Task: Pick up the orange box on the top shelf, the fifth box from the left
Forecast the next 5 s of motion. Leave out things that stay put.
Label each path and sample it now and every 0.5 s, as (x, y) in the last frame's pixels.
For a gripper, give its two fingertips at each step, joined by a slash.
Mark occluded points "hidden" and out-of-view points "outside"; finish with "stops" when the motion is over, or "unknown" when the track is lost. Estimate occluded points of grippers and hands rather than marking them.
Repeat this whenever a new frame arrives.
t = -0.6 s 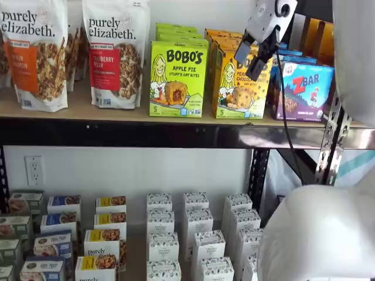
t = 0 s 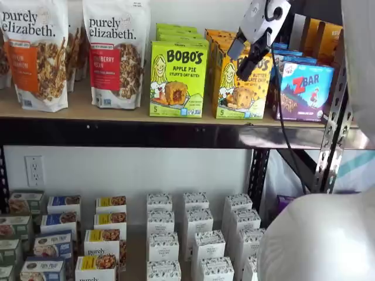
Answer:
robot gripper: (232, 57)/(242, 78) (236, 48)/(246, 68) (240, 38)/(249, 59) (241, 32)/(249, 52) (241, 34)/(248, 55) (241, 39)/(248, 60) (241, 43)/(249, 64) (242, 48)/(250, 69) (244, 53)/(252, 75) (244, 57)/(251, 79) (243, 58)/(250, 80)

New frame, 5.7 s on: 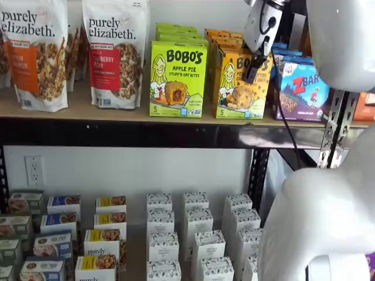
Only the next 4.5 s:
orange Bobo's oat bites box: (243, 84) (243, 84) (243, 84) (242, 84) (242, 83) (241, 83) (241, 83) (244, 82) (251, 80) (257, 78)
robot gripper: (242, 59)/(248, 81) (242, 60)/(248, 81) (242, 62)/(248, 81) (243, 63)/(247, 81) (242, 66)/(246, 82) (242, 69)/(245, 82) (242, 71)/(244, 82) (244, 70)/(247, 81) (251, 68)/(255, 79) (257, 66)/(261, 77)

